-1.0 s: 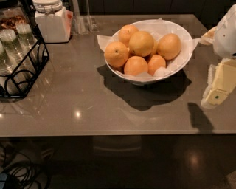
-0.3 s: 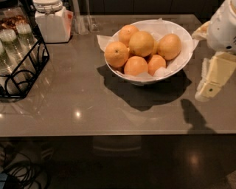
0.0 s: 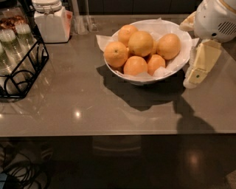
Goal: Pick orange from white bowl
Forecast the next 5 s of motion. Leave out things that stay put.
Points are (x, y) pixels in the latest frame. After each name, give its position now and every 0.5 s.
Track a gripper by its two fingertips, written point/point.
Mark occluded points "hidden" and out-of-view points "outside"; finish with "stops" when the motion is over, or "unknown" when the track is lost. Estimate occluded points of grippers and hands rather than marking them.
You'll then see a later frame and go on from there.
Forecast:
robot gripper with cream fingers: (189, 85)/(180, 27) (172, 72)/(164, 19) (163, 65)/(155, 15) (157, 61)/(149, 14) (151, 58)/(144, 12) (146, 57)/(140, 17) (142, 55)/(137, 23) (141, 56)/(138, 23) (141, 57)/(139, 25) (141, 59)/(140, 29) (140, 61)/(139, 31)

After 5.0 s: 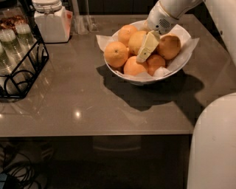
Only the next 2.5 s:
large yellowish orange: (141, 43) (140, 43) (142, 41) (147, 38) (156, 37) (165, 38)
robot gripper with cream fingers: (140, 61)/(139, 31) (139, 58)/(138, 31) (140, 53)/(140, 30) (145, 49)/(145, 28) (153, 48)/(153, 27) (164, 52)/(163, 27)

